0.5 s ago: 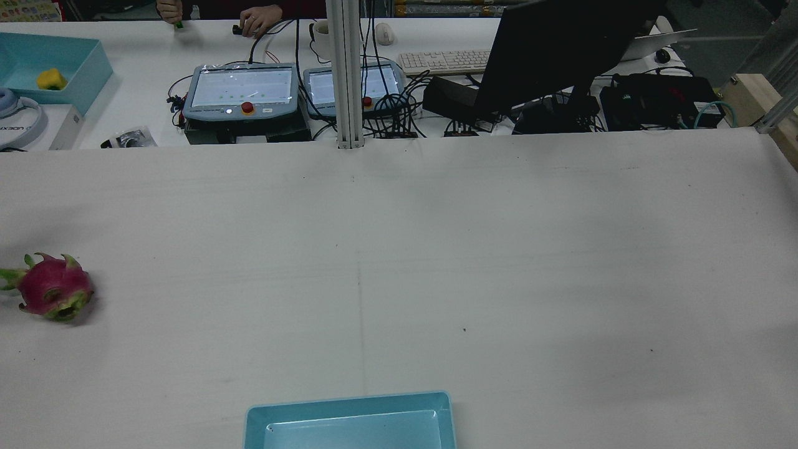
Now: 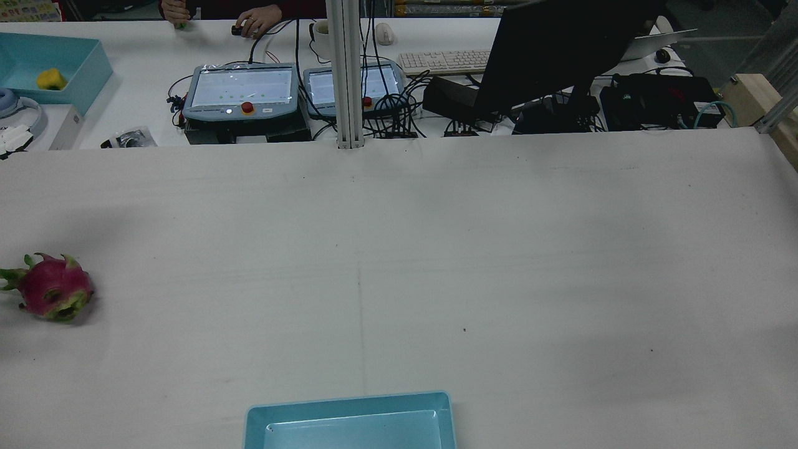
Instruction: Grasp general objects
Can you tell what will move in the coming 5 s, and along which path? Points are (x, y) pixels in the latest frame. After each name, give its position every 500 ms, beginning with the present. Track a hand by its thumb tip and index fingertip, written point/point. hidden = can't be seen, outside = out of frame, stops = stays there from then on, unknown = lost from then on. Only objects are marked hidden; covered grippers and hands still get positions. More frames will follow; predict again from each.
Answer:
white five-fingered robot hand: outside outside outside outside outside outside (0, 296)/(13, 209) (0, 315)/(33, 226) (0, 322)/(37, 231) (0, 321)/(65, 223) (11, 337)/(76, 236)
human hand on the left: (187, 11)/(186, 20) outside outside outside (232, 22)/(234, 32) stops

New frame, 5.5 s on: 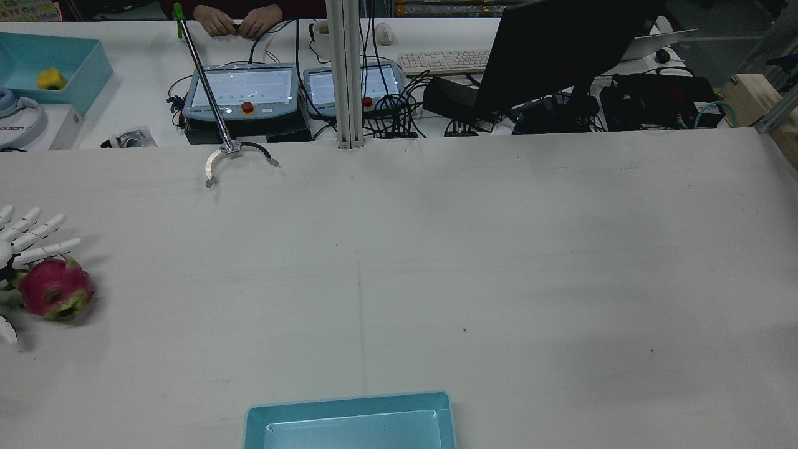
pink dragon fruit: (54, 288) (52, 293) (50, 298) (47, 300) (44, 294) (45, 280) (54, 276) (69, 293) (84, 309) (135, 354) (191, 401)
white five-fingered robot hand: (15, 342)/(81, 241) (22, 340)/(76, 252) (28, 339)/(71, 264) (33, 337)/(66, 272) (34, 333)/(65, 269) (33, 324)/(72, 252) (31, 323)/(87, 247) (30, 344)/(114, 269) (30, 365)/(140, 292) (78, 409)/(193, 335) (131, 448)/(249, 382)

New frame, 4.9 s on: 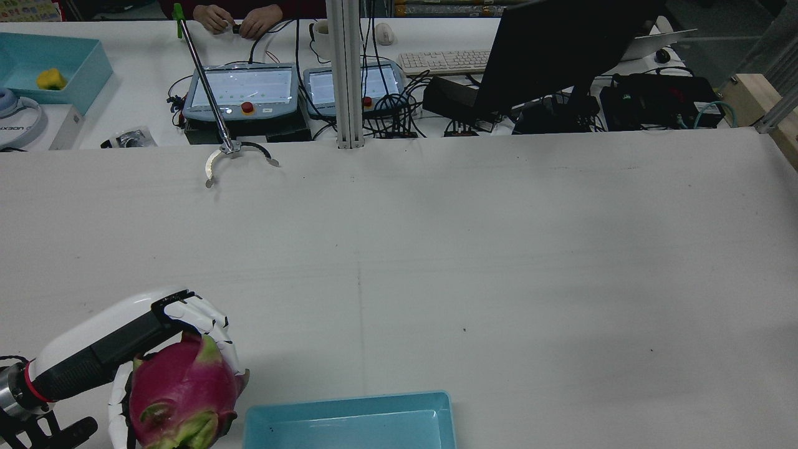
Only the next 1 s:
pink dragon fruit: (183, 395) (249, 442) (291, 448)
white five-fingered robot hand: (123, 448)/(242, 375) (190, 448)/(301, 432) (236, 448)/(342, 448)

